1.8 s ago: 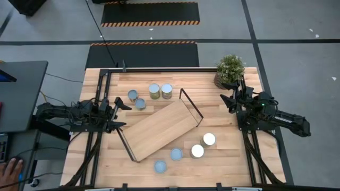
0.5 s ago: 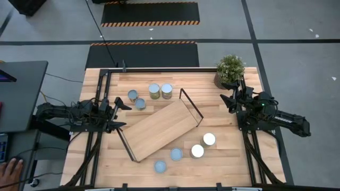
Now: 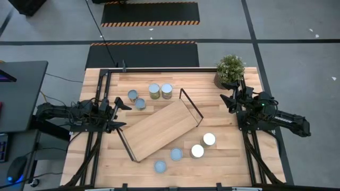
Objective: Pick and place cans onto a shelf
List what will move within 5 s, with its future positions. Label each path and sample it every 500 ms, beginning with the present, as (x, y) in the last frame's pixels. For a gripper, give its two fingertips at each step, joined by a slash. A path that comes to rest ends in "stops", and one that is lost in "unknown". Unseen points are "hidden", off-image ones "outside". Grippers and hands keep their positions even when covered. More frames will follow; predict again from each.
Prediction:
robot's left gripper: (132, 109)/(126, 123) (132, 109)/(126, 123) (132, 109)/(126, 123) (130, 102)/(126, 114) (131, 97)/(130, 108) (141, 94)/(144, 105) (149, 89)/(153, 100) (152, 86)/(157, 96) (151, 85)/(157, 94) (145, 88)/(151, 97) (148, 87)/(155, 96)
robot's right gripper: (220, 94)/(221, 83) (220, 94)/(221, 83) (220, 94)/(221, 83) (220, 94)/(221, 83) (220, 94)/(221, 83) (220, 94)/(221, 83) (225, 90)/(225, 80) (223, 93)/(222, 82) (213, 91)/(215, 79) (210, 96)/(211, 83) (210, 96)/(211, 83)

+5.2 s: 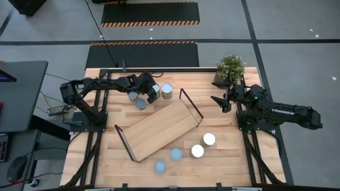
green-labelled can: (154, 91) (154, 91) (153, 91) (162, 100) (170, 108) (178, 116) (184, 123) stops
robot's left gripper: (150, 86)/(156, 95) (152, 86)/(159, 95) (151, 86)/(156, 94) (163, 95)/(165, 105) (181, 113)/(183, 124) (185, 116)/(185, 128) (185, 115)/(185, 129) (187, 113)/(186, 128) (174, 109)/(174, 124) (165, 100)/(166, 113) (154, 91)/(157, 101)

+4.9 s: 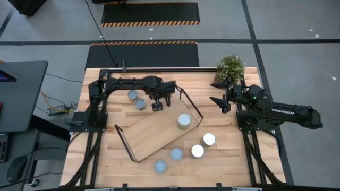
robot's left gripper: (154, 93)/(157, 104) (157, 90)/(161, 99) (159, 89)/(162, 99) (162, 87)/(166, 96) (167, 83)/(170, 93) (158, 83)/(161, 93) (173, 72)/(176, 83) (177, 71)/(181, 82) (172, 76)/(175, 86) (169, 79)/(172, 90) (163, 83)/(166, 93)

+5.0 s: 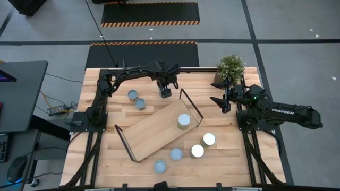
silver can: (164, 90) (163, 90) (164, 93) (168, 99) (174, 105) stops
robot's left gripper: (163, 83)/(166, 93) (163, 84)/(166, 93) (163, 82)/(166, 91) (167, 93)/(170, 103) (173, 98)/(176, 108) (174, 100)/(177, 110) (175, 99)/(177, 112) (177, 96)/(179, 109) (163, 97)/(166, 111) (156, 101)/(158, 115) (156, 105)/(160, 118)

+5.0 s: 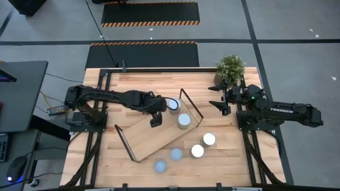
robot's left gripper: (156, 105)/(160, 118) (163, 106)/(166, 119) (169, 103)/(171, 115) (171, 105)/(173, 118) (169, 105)/(171, 117) (169, 104)/(170, 117) (169, 104)/(170, 119) (169, 110)/(169, 124) (169, 107)/(170, 121) stops
robot's right gripper: (209, 101)/(208, 88) (208, 101)/(208, 88) (208, 101)/(208, 88) (209, 101)/(208, 88) (208, 101)/(207, 88) (205, 110)/(202, 96) (199, 131)/(195, 117) (202, 144)/(198, 130) (210, 145)/(206, 132) (215, 145)/(211, 132) (209, 148)/(206, 135)

